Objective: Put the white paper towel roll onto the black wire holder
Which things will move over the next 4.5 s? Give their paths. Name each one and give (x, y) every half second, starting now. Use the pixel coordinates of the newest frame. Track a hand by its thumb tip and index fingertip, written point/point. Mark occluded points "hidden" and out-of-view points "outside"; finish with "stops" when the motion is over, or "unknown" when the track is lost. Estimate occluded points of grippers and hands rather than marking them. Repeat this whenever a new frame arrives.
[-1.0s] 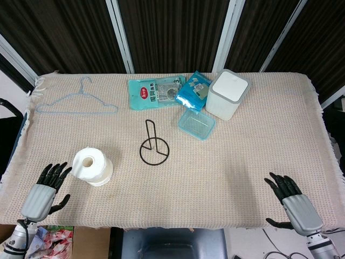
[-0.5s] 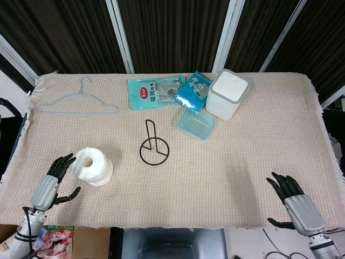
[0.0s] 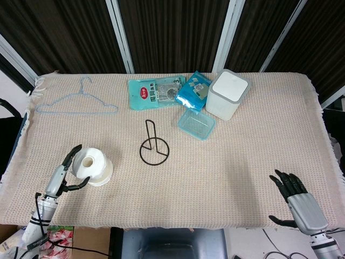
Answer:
white paper towel roll: (93, 167) (94, 166) (94, 164) (88, 151) (95, 116) (122, 108) (137, 111) (141, 114) (142, 117) (154, 136)
left robot hand: (89, 177)/(81, 146) (96, 179)/(90, 148) (94, 172)/(91, 149) (88, 161)/(86, 142) (92, 131)/(87, 107) (120, 121)/(118, 97) (136, 123)/(136, 100) (141, 125)/(142, 102) (142, 129)/(139, 92) (143, 133)/(137, 96)
right robot hand: (269, 217)/(270, 176) (270, 216)/(271, 175) (270, 217)/(271, 176) (271, 219)/(271, 177) (271, 219)/(272, 177) (273, 216)/(274, 175) (275, 216)/(277, 174) stops

